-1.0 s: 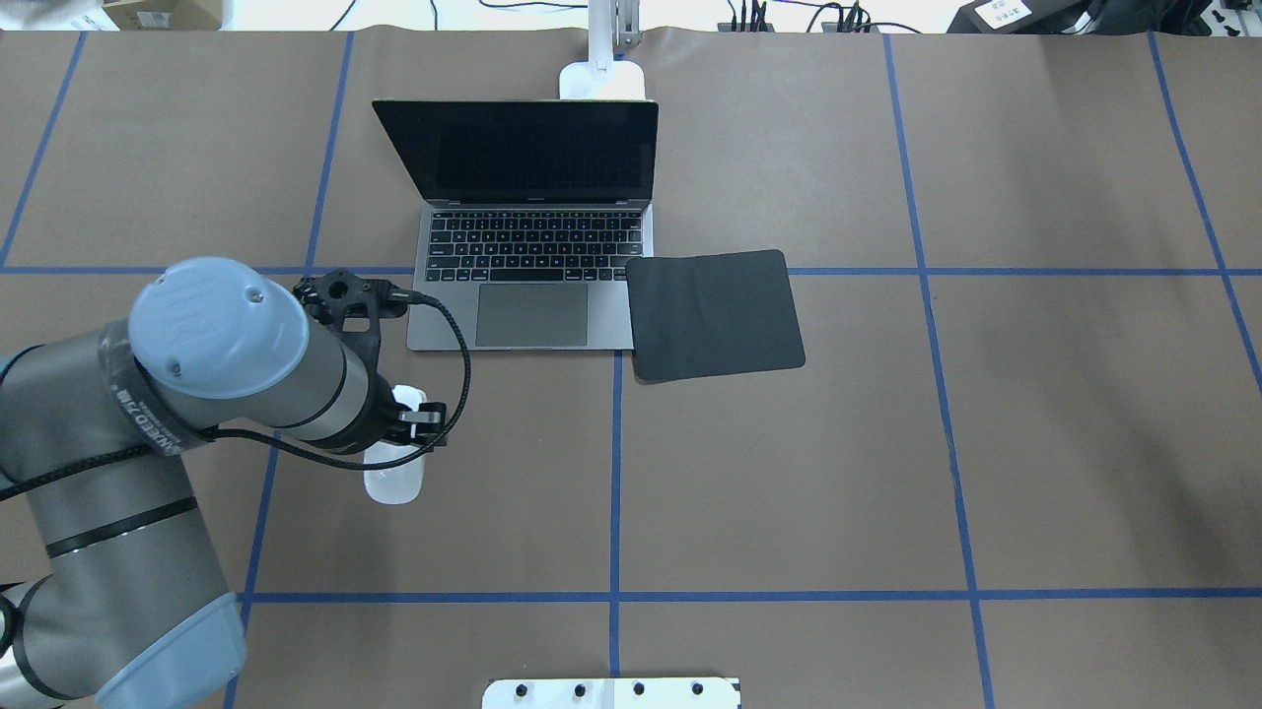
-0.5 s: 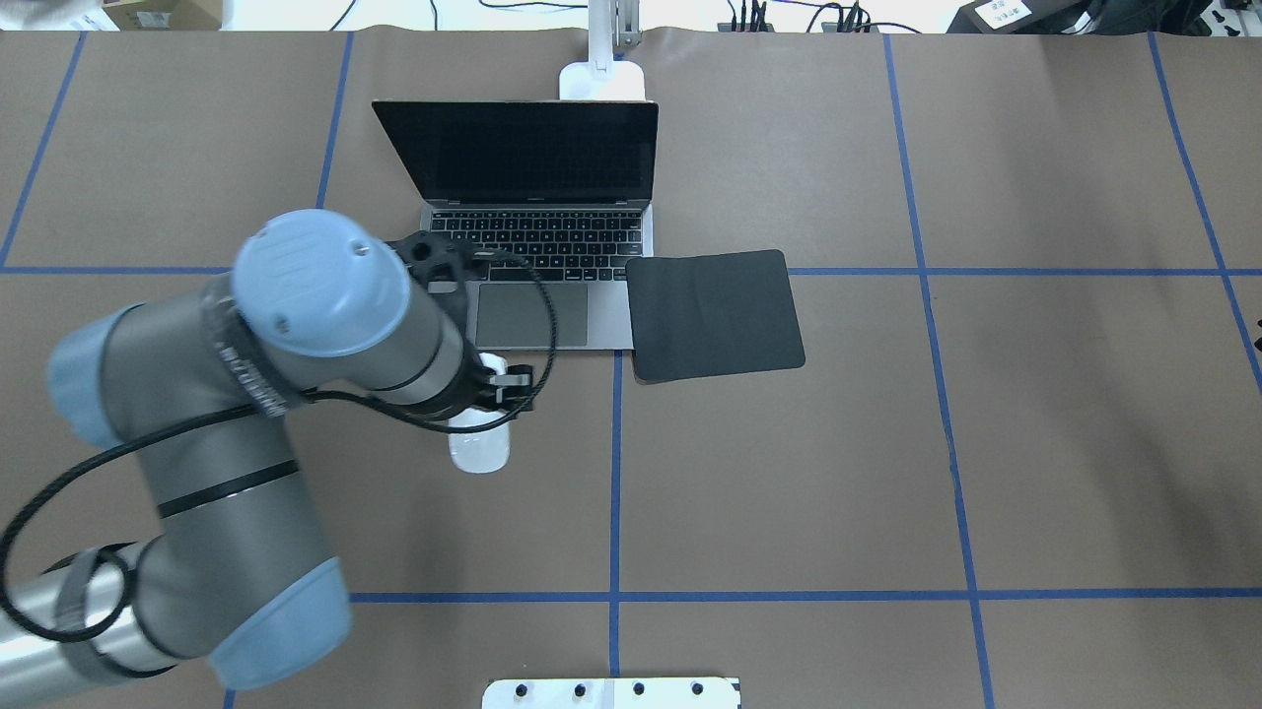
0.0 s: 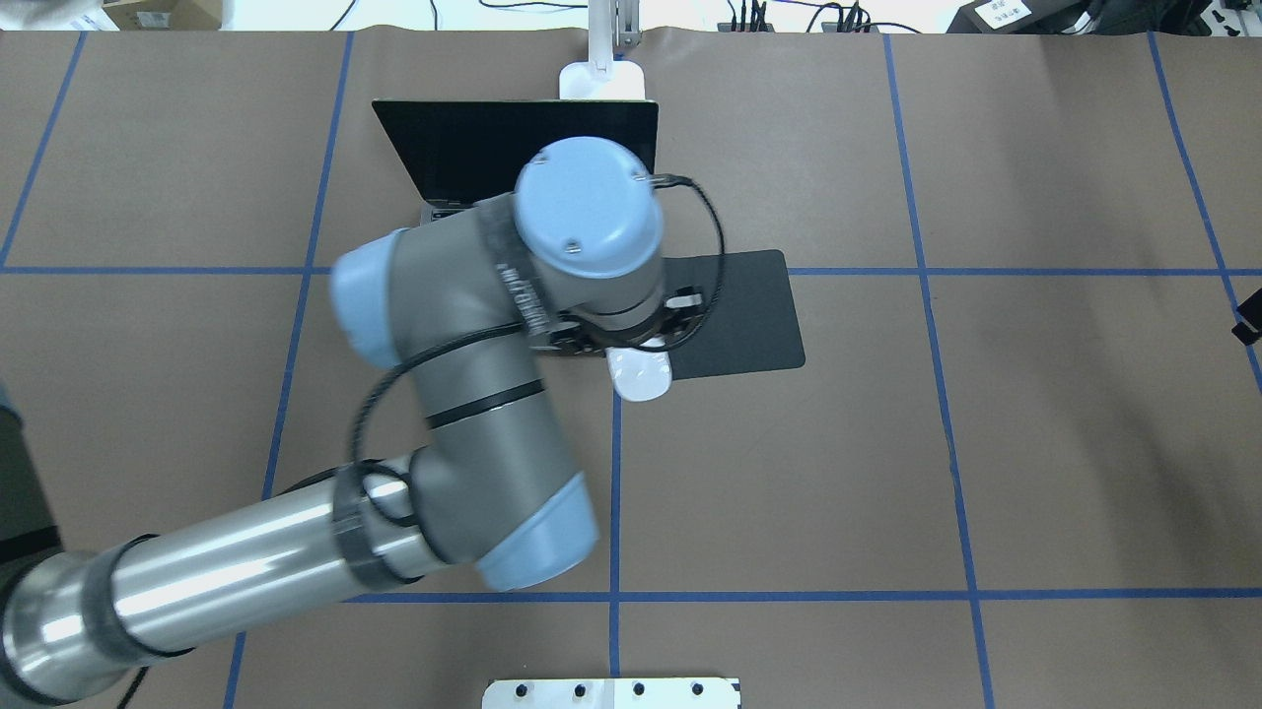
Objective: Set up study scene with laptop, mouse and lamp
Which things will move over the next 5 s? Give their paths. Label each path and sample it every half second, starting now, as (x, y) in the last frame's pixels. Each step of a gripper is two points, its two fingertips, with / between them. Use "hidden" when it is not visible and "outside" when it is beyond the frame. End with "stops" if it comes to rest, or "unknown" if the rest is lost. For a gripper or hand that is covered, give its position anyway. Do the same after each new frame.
white computer mouse: (637, 347) hidden hidden hidden hidden (702, 307) stops
robot's left gripper: (608, 345)/(660, 336) (681, 302)/(728, 291) (692, 309)/(737, 297) (685, 303)/(729, 291) (679, 302)/(733, 288) (664, 296)/(737, 284) (501, 307)/(587, 299) (289, 274)/(381, 269) (48, 187)/(143, 193) outside outside
robot's right gripper: (1245, 337)/outside (1231, 323)/outside (1224, 320)/outside (1220, 320)/outside (1218, 320)/outside (1212, 311)/outside (1194, 277)/outside (1214, 233)/outside outside outside outside

